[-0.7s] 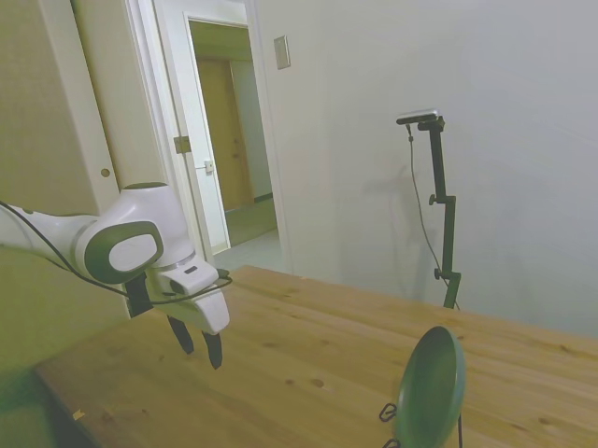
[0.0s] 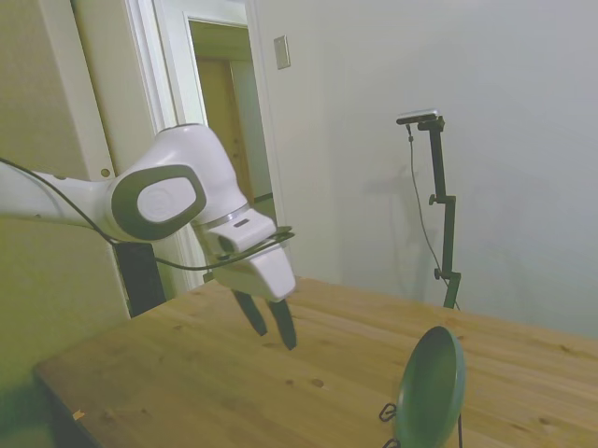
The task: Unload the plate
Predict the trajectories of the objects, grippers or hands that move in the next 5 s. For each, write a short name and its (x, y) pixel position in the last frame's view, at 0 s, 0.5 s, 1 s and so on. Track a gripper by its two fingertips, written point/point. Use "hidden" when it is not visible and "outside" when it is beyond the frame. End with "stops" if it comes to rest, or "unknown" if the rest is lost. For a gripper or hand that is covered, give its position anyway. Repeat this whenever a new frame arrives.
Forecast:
green plate: (430, 392) (430, 392) (430, 392) (430, 392) (430, 392) (430, 392) (430, 392) (431, 393) (396, 358) (353, 313) (310, 278)
gripper: (291, 345)/(265, 332) (368, 335)/(330, 325) (437, 339)/(384, 328) (501, 350)/(438, 336) (500, 366)/(436, 347) (497, 379)/(436, 359) (499, 377)/(438, 361) (491, 376)/(454, 368) (477, 376)/(463, 373) (453, 337)/(452, 337) (333, 278)/(333, 278)

